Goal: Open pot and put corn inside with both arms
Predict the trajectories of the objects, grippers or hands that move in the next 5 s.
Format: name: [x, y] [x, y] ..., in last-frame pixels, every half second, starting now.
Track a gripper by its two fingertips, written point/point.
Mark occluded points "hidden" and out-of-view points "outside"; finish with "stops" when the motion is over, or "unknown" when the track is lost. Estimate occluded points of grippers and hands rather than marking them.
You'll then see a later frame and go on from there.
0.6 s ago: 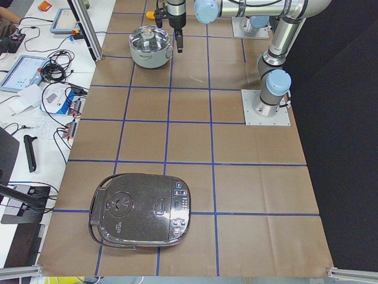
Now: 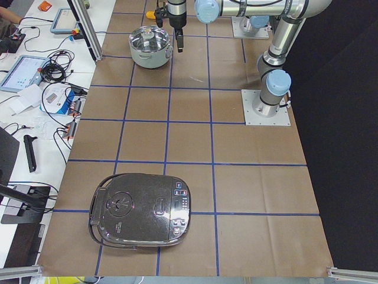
glass pot lid: [149, 38] [149, 38] [149, 38] [149, 38] [149, 37] [149, 37] [144, 54] [138, 72] [139, 83] [141, 91] [143, 99]
yellow corn cob: [155, 15] [155, 15] [155, 15] [155, 15] hidden hidden hidden hidden hidden hidden [148, 47]
black robot gripper: [180, 52]/[180, 46] [166, 47]/[166, 41] [151, 42]/[152, 36] [145, 38]/[145, 33] [147, 36]/[147, 32] [148, 34]/[148, 31] [143, 52]/[143, 48] [137, 70]/[137, 66] [139, 75]/[139, 71] [144, 75]/[144, 70] [148, 76]/[148, 69]

